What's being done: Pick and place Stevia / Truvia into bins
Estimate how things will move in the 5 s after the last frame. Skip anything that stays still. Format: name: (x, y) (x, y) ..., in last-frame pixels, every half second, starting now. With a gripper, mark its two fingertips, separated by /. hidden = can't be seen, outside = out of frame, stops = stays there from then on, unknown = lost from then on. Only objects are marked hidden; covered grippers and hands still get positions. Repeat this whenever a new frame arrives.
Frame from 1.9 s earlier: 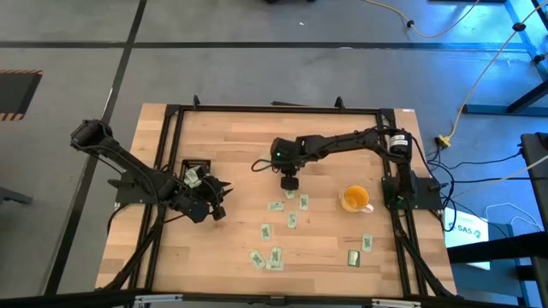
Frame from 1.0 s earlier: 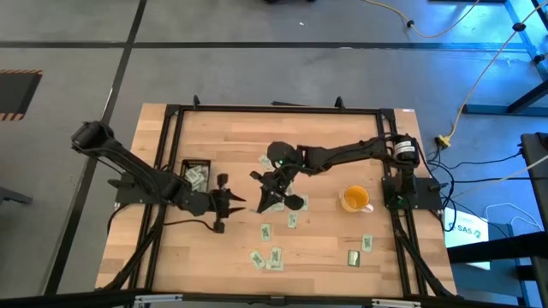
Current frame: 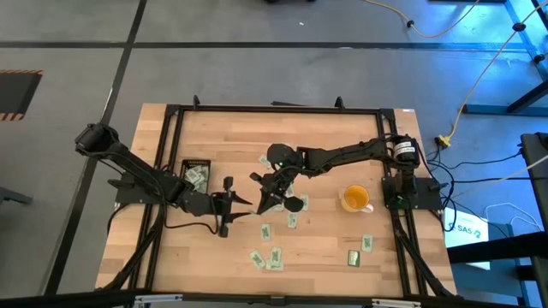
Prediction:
green sweetener packet: (255, 213) (255, 213) (251, 204) (241, 184) (232, 169) hidden hidden hidden (194, 175) stops
robot's left gripper: (253, 205)/(252, 213) (253, 211)/(253, 212) (253, 210)/(253, 211) (238, 176)/(238, 177) (225, 168)/(225, 168) (198, 169)/(198, 169) (190, 175)/(191, 176) (190, 179)/(193, 183) (218, 181)/(220, 185) (235, 199)/(236, 202) (248, 218)/(247, 221)
robot's right gripper: (259, 215)/(259, 215) (260, 215)/(259, 215) (262, 213)/(258, 210) (268, 192)/(266, 187) (267, 191)/(266, 186) (266, 190)/(264, 185) (265, 189)/(263, 184) (265, 189)/(264, 184) (268, 179)/(267, 174) (264, 172)/(264, 166) (264, 168)/(265, 162)

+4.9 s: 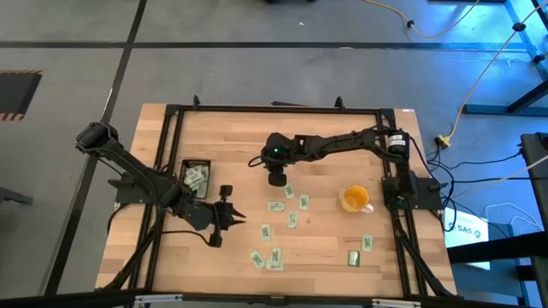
green sweetener packet: (266, 162) (266, 162) (266, 162) (266, 162) (264, 194) (260, 210) (258, 210) (253, 206) (241, 194) hidden hidden
robot's left gripper: (246, 217)/(245, 220) (252, 215)/(252, 216) (254, 212)/(254, 212) (249, 209)/(249, 209) (241, 193)/(241, 196) (249, 198)/(247, 206) (254, 203)/(252, 210) (253, 207)/(253, 207) (241, 191)/(241, 191) (199, 173)/(199, 173) (191, 175)/(191, 175)
robot's right gripper: (264, 168)/(264, 162) (267, 167)/(268, 162) (269, 167)/(269, 164) (269, 167)/(269, 166) (265, 195)/(265, 195) (263, 211)/(263, 211) (263, 211)/(263, 211) (263, 211)/(262, 210) (265, 193)/(263, 191) (266, 178)/(266, 176) (266, 178)/(266, 176)

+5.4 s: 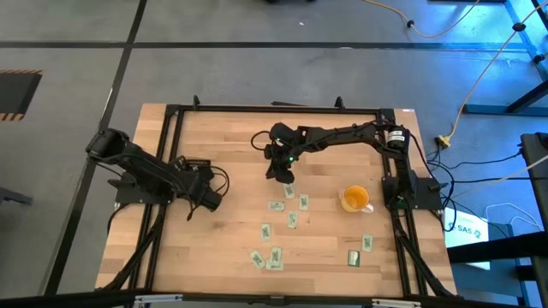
green sweetener packet: (289, 191) (289, 191) hidden hidden hidden hidden hidden (246, 169) (241, 169) (237, 169) (234, 169)
robot's left gripper: (190, 175)/(191, 177) (195, 175)/(198, 179) (219, 174)/(221, 178) (225, 169)/(227, 173) (225, 169)/(227, 173) (225, 169)/(227, 173) (225, 169)/(227, 173) (225, 171)/(228, 175) (232, 171)/(236, 176) stops
robot's right gripper: (266, 179)/(266, 176) (266, 178)/(265, 176) (277, 180)/(276, 177) (287, 189)/(286, 185) (287, 189)/(286, 186) (290, 189)/(290, 189) (275, 187)/(275, 187) (247, 166)/(247, 166) (240, 162)/(240, 162) (240, 166)/(240, 166) (236, 167)/(236, 167)

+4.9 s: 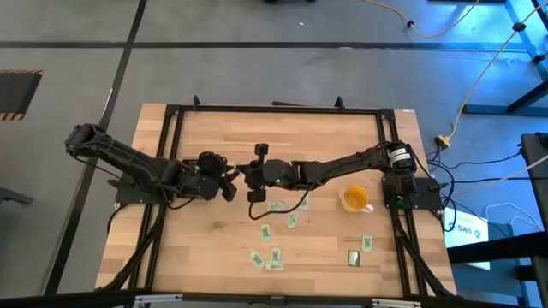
robot's left gripper: (234, 168)/(239, 173) (236, 169)/(237, 171) (234, 170)/(234, 171) (207, 184)/(207, 184) (194, 184)/(195, 186) (194, 183)/(196, 185) (197, 181)/(199, 183) (198, 179)/(200, 181) (198, 178)/(200, 180) (213, 172)/(214, 174) (239, 200)/(238, 202)
robot's right gripper: (236, 167)/(236, 167) (236, 167)/(236, 167) (241, 172)/(241, 168) (271, 179)/(271, 172) (274, 184)/(273, 176) (284, 190)/(284, 182) (299, 197)/(299, 190) (303, 203)/(303, 198) (304, 200)/(304, 199) (286, 199)/(286, 199) (261, 216)/(261, 216)

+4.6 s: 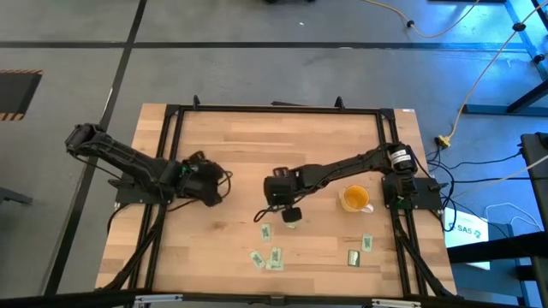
green sweetener packet: hidden hidden (255, 210) (252, 210) (251, 210) (247, 209) (235, 204) hidden hidden hidden hidden
robot's left gripper: (221, 174)/(222, 176) (241, 204)/(240, 207) (250, 208)/(248, 215) (250, 208)/(248, 215) (250, 209)/(249, 212) (249, 211)/(249, 211) (232, 192)/(232, 192) (204, 174)/(204, 174) (196, 174)/(196, 174) (196, 175)/(198, 179) (215, 179)/(218, 183)
robot's right gripper: (277, 199)/(277, 199) (257, 217)/(257, 216) (252, 209)/(252, 209) (249, 208)/(249, 208) (248, 208)/(248, 208) (250, 206)/(249, 205) (262, 181)/(262, 179) (262, 182)/(262, 180) (262, 182)/(262, 180) (263, 187)/(262, 185) (276, 204)/(275, 201)

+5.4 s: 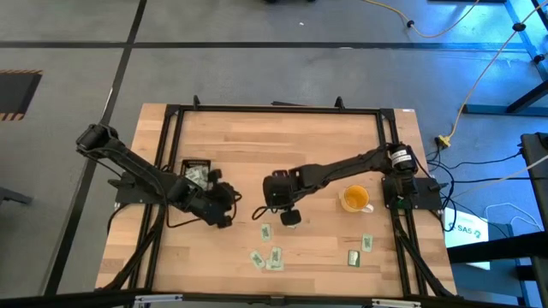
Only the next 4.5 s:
robot's left gripper: (239, 194)/(240, 198) (239, 193)/(240, 198) (239, 193)/(240, 198) (239, 193)/(240, 198) (238, 195)/(239, 200) (235, 199)/(235, 204) (243, 207)/(242, 212) (246, 214)/(244, 219) (247, 219)/(246, 223) (247, 218)/(246, 219)
robot's right gripper: (276, 205)/(276, 203) (279, 210)/(279, 207) (280, 207)/(279, 205) (280, 206)/(280, 205) (271, 207)/(271, 207) (269, 216)/(269, 216) (256, 222)/(256, 222) (255, 221)/(255, 221) (254, 219)/(254, 219) (256, 217)/(254, 215)

